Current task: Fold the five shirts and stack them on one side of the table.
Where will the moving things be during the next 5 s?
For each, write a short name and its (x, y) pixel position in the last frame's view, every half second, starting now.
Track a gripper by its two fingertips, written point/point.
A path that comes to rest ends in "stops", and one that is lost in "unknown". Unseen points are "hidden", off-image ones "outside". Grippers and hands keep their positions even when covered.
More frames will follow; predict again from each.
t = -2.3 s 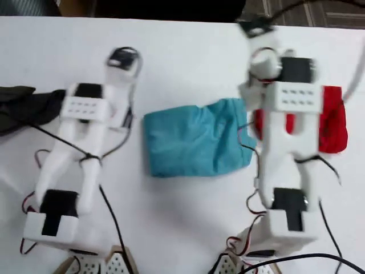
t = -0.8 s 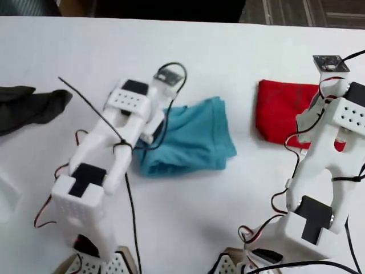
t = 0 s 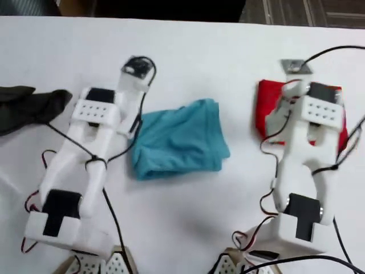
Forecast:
teal shirt: (177, 141) (177, 141) (171, 140) (164, 138) (163, 138) (163, 139) stops
left gripper: (127, 131)/(137, 135) (141, 121)/(151, 127) (135, 122)/(142, 126) (123, 120)/(129, 123) (119, 119)/(125, 121) (118, 118)/(124, 120) (113, 114)/(121, 117) (108, 110)/(117, 112) (101, 104)/(111, 106) (92, 96)/(102, 97) (83, 88)/(93, 89)
right gripper: (269, 131)/(278, 132) (227, 155)/(240, 153) (212, 162)/(222, 161) (211, 157)/(218, 156) (189, 141)/(201, 137) (187, 138)/(200, 135) (182, 131)/(195, 128) (174, 122)/(188, 119) (169, 116)/(184, 115) stops

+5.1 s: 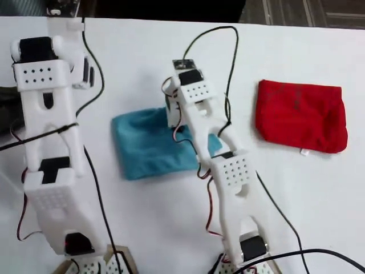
teal shirt: (164, 142) (164, 143) (164, 146) (165, 150) (168, 152) (180, 149) (206, 142) (252, 130) (298, 118) (302, 119) (306, 120)
left gripper: (82, 87)/(91, 87) (76, 82)/(85, 82) (73, 81)/(82, 81) (70, 81)/(79, 81) (67, 81)/(76, 81) (63, 82)/(72, 81) (61, 85)/(70, 84) (63, 93)/(72, 92) (64, 101)/(74, 100) stops
right gripper: (169, 118)/(185, 118) (168, 123)/(186, 122) (169, 130)/(183, 129) (169, 138)/(180, 136) (171, 142)/(179, 139) (180, 132)/(187, 128) (207, 122)/(214, 118) (261, 113)/(267, 110) (314, 103)/(321, 101) (322, 103)/(330, 102) (329, 103)/(338, 103)

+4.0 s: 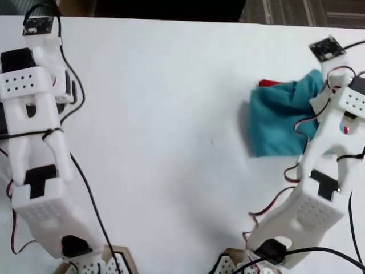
teal shirt: (298, 118) (302, 119) (306, 120) stops
black shirt with white print: (24, 108) (24, 108) (24, 108) (24, 108) (24, 108) (24, 108) (24, 108) (24, 109) (24, 111) (25, 110) (54, 113)
left gripper: (64, 101)/(74, 100) (64, 101)/(74, 100) (64, 101)/(74, 100) (57, 103)/(66, 101) (44, 107)/(53, 104) (35, 106)/(45, 103) outside outside outside outside (64, 119)/(73, 120)
right gripper: (314, 103)/(321, 101) (322, 103)/(330, 102) (329, 103)/(338, 103) (323, 102)/(334, 102) (308, 101)/(321, 100) (293, 95)/(305, 92) (237, 110)/(249, 104) (198, 151)/(209, 143) (199, 165)/(209, 158) (200, 177)/(210, 170) (204, 174)/(215, 167)

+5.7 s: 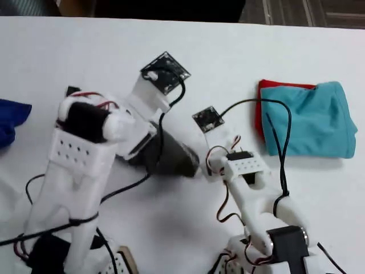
black shirt with white print: (127, 142) (127, 147) (127, 147) (126, 149) (126, 153) (125, 154) (125, 154) (125, 155) (125, 157) (124, 158) (96, 154)
left gripper: (135, 140)/(143, 147) (68, 137)/(85, 143) (7, 161)/(25, 157) (8, 177)/(27, 173) (18, 175)/(39, 174) (73, 156)/(93, 161) (92, 155)/(110, 162) (96, 160)/(110, 165) (93, 163)/(104, 168) (90, 167)/(98, 171) (34, 141)/(40, 143)
right gripper: (207, 172)/(218, 166) (202, 165)/(214, 159) (177, 160)/(189, 154) (154, 167)/(164, 160) (164, 159)/(171, 154) (211, 148)/(221, 142) (223, 149)/(234, 144) (223, 153)/(234, 147) (223, 153)/(234, 148) (223, 154)/(234, 148) (222, 145)/(234, 140)

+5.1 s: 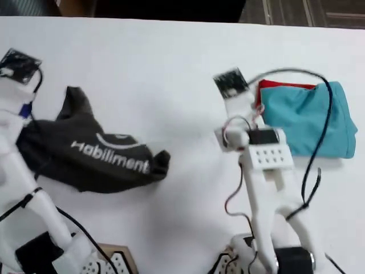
black shirt with white print: (88, 152) (86, 163) (83, 173) (81, 183) (80, 183) (82, 183) (102, 167) (127, 160) (149, 166) (151, 168) (154, 167)
left gripper: (21, 135)/(26, 136) (14, 150)/(19, 150) (7, 165)/(11, 163) (0, 180)/(4, 177) (0, 180)/(4, 177) (1, 178)/(6, 174) (38, 155)/(43, 154) (71, 145)/(77, 148) (86, 154)/(92, 158) (87, 173)/(98, 180) (81, 177)/(96, 187)
right gripper: (222, 143)/(234, 138) (178, 153)/(189, 146) (134, 163)/(145, 155) (91, 173)/(100, 163) (89, 171)/(96, 163) (95, 171)/(99, 166) (130, 136)/(136, 132) (170, 127)/(176, 124) (202, 148)/(208, 146) (201, 168)/(208, 163) (196, 148)/(204, 142)

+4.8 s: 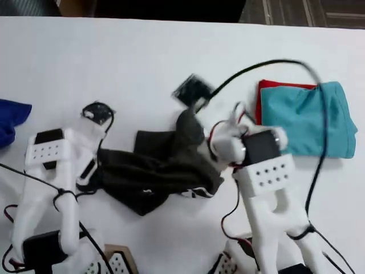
black shirt with white print: (155, 166) (153, 170) (154, 170) (156, 170) (158, 170) (164, 173) (169, 175) (169, 176) stops
left gripper: (82, 176)/(96, 187) (80, 177)/(96, 187) (77, 166)/(93, 175) (74, 155)/(90, 163) (73, 146)/(89, 153) (81, 142)/(97, 149) (88, 139)/(104, 144) (114, 148)/(127, 158) (113, 164)/(121, 175) (107, 176)/(111, 184) (104, 169)/(107, 175)
right gripper: (206, 158)/(213, 153) (180, 132)/(192, 126) (188, 141)/(198, 135) (197, 150)/(205, 144) (206, 160)/(213, 155) (222, 177)/(229, 172) (238, 194)/(245, 190) stops

